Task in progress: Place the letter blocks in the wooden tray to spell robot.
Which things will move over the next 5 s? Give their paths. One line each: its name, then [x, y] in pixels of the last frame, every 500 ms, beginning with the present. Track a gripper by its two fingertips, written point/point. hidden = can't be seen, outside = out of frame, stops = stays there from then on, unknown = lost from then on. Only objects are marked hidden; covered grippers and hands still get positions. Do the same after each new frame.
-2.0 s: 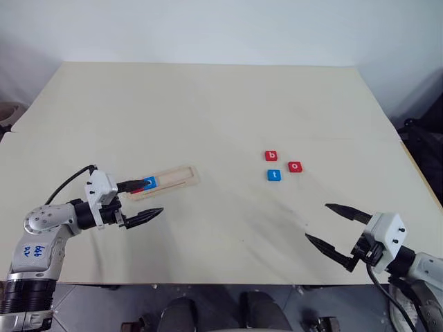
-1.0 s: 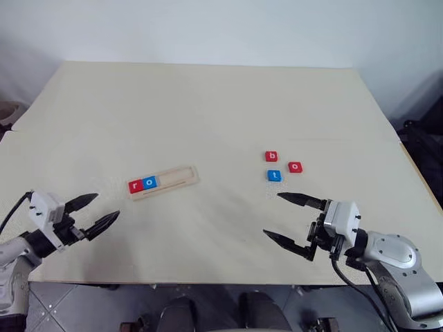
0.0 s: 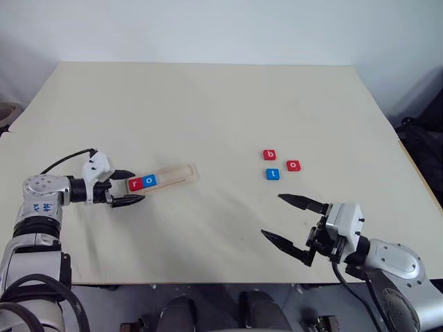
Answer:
wooden tray: [163, 181] [167, 177] [210, 198] [227, 208] [226, 206] [226, 205] [221, 205] stops
red letter r block: [135, 184] [143, 183] [183, 195] [201, 203] [200, 201] [200, 201] [196, 201] stops
blue letter o block: [149, 181] [156, 178] [199, 195] [217, 204] [215, 202] [215, 201] [210, 201] stops
left gripper: [136, 175]/[145, 196] [141, 176]/[150, 196] [186, 185]/[185, 210] [206, 193]/[203, 218] [204, 191]/[202, 218] [172, 185]/[175, 213] [172, 182]/[178, 212] [175, 180]/[183, 209] [178, 178]/[187, 207] stops
right gripper: [278, 196]/[261, 230] [272, 190]/[255, 224] [291, 199]/[271, 231] [316, 214]/[293, 244] [322, 212]/[298, 242] [355, 209]/[326, 231] [356, 184]/[327, 205] [329, 170]/[303, 181] [315, 166]/[290, 175] [310, 165]/[284, 172] [295, 165]/[270, 172]

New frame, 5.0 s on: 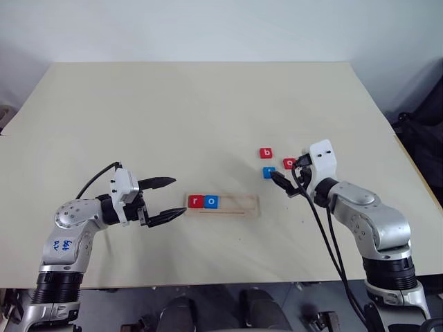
wooden tray: [222, 205] [220, 205] [216, 205] [210, 205] [210, 205] [213, 205] [213, 205] [217, 205] [219, 205] [217, 205] [216, 205]
red letter r block: [196, 201] [193, 201] [189, 203] [183, 204] [183, 204] [186, 203] [186, 203] [190, 203] [194, 202] [190, 202] [189, 202]
blue letter o block: [211, 201] [208, 201] [204, 202] [199, 203] [198, 203] [201, 203] [201, 203] [206, 202] [209, 202] [206, 201] [205, 201]
red letter b block: [266, 153] [263, 152] [258, 151] [251, 150] [245, 149] [283, 181] [285, 199] [289, 201] [293, 202] [289, 200] [257, 199]
red letter o block: [289, 163] [287, 162] [282, 160] [276, 159] [276, 158] [278, 158] [279, 159] [284, 160] [289, 161] [284, 160] [283, 159]
blue letter t block: [269, 172] [267, 172] [262, 171] [255, 170] [255, 169] [258, 169] [259, 170] [263, 171] [268, 172] [264, 170] hidden
left gripper: [176, 180]/[187, 208] [176, 179]/[186, 207] [176, 176]/[187, 205] [177, 176]/[188, 204] [176, 175]/[188, 204] [186, 172]/[194, 201] [190, 172]/[195, 202] [185, 183]/[190, 214] [185, 182]/[192, 212] [188, 186]/[195, 217] [188, 186]/[195, 218]
right gripper: [295, 165]/[270, 172] [294, 164]/[269, 172] [273, 151]/[255, 157] [260, 147]/[239, 152] [251, 148]/[239, 152] [291, 178]/[276, 182] [292, 194]/[267, 198] [327, 204]/[311, 232] [302, 194]/[301, 225] [287, 189]/[288, 210] [257, 190]/[257, 207]

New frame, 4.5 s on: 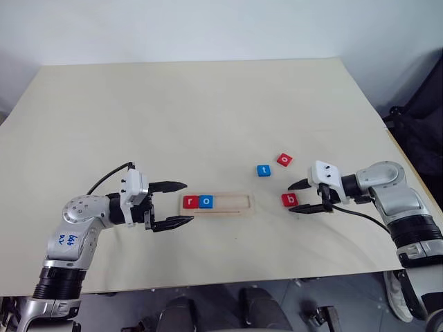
red letter b block: [289, 200] [257, 199] [226, 199] [221, 199] [218, 202] [217, 202] [217, 202] [217, 201] [221, 201] stops
left gripper: [188, 186]/[195, 217] [188, 186]/[195, 218] [188, 186]/[195, 219] [188, 186]/[194, 220] [187, 188]/[193, 222] [188, 188]/[194, 221] [187, 188]/[193, 221] [187, 188]/[193, 221] [189, 182]/[194, 214] [190, 176]/[195, 207] [191, 179]/[196, 210]
right gripper: [287, 189]/[288, 210] [257, 190]/[257, 207] [227, 191]/[226, 205] [222, 187]/[222, 208] [220, 183]/[220, 210] [224, 200]/[223, 212] [222, 208]/[222, 211] [238, 201]/[234, 208] [314, 181]/[298, 204] [355, 190]/[328, 212] [315, 162]/[291, 176]

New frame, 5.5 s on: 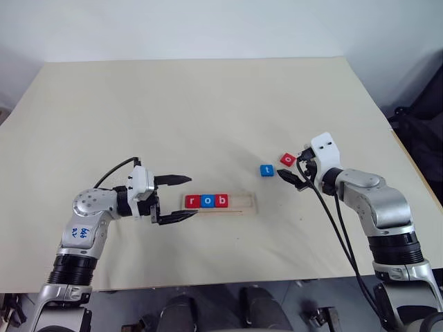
red letter o block: [287, 160] [282, 158] [279, 157] [282, 168] [288, 196] [288, 199] [288, 201] [288, 202] [287, 202] [244, 193] [233, 198]
right gripper: [299, 154]/[277, 170] [300, 149]/[279, 167] [285, 149]/[269, 165] [288, 163]/[277, 171] [298, 191]/[284, 201] [310, 194]/[298, 212] [323, 196]/[313, 223] [307, 196]/[304, 220] [284, 195]/[286, 210] [243, 185]/[243, 201] [232, 188]/[232, 205]

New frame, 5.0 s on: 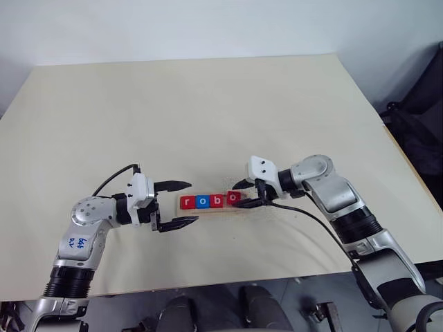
blue letter t block: hidden hidden [260, 169] hidden hidden [262, 169] [262, 169] [261, 169] [262, 169] [268, 172] [283, 197]
left gripper: [192, 185]/[199, 217] [192, 184]/[199, 216] [192, 184]/[199, 216] [191, 184]/[199, 216] [190, 184]/[199, 216] [188, 185]/[196, 216] [186, 178]/[193, 209] [187, 178]/[195, 209] [187, 181]/[195, 212] [188, 181]/[196, 212] [191, 181]/[198, 212]
right gripper: [232, 188]/[232, 205] [233, 187]/[233, 206] [238, 191]/[239, 196] [237, 192]/[237, 194] [237, 188]/[237, 190] [289, 192]/[286, 201] [336, 199]/[317, 223] [308, 165]/[286, 182] [273, 163]/[254, 172] [275, 168]/[263, 175] [293, 193]/[278, 204]

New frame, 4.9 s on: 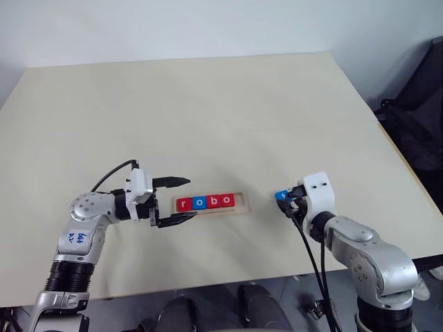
blue letter t block: [282, 196] [285, 201] [286, 201] [284, 201] [275, 201] [246, 199] [241, 196] stops
left gripper: [191, 181]/[198, 212] [192, 181]/[197, 212] [190, 181]/[197, 213] [189, 181]/[197, 213] [189, 182]/[198, 213] [192, 181]/[200, 213] [191, 181]/[200, 213] [189, 182]/[198, 214] [171, 185]/[181, 215] [153, 185]/[164, 215] [154, 185]/[165, 216]
right gripper: [290, 192]/[277, 201] [305, 197]/[284, 216] [290, 193]/[286, 218] [279, 191]/[286, 215] [273, 194]/[277, 208] [246, 192]/[247, 207] [242, 189]/[244, 204] [248, 187]/[248, 205] [271, 189]/[269, 205] [290, 186]/[284, 219] [280, 185]/[276, 221]

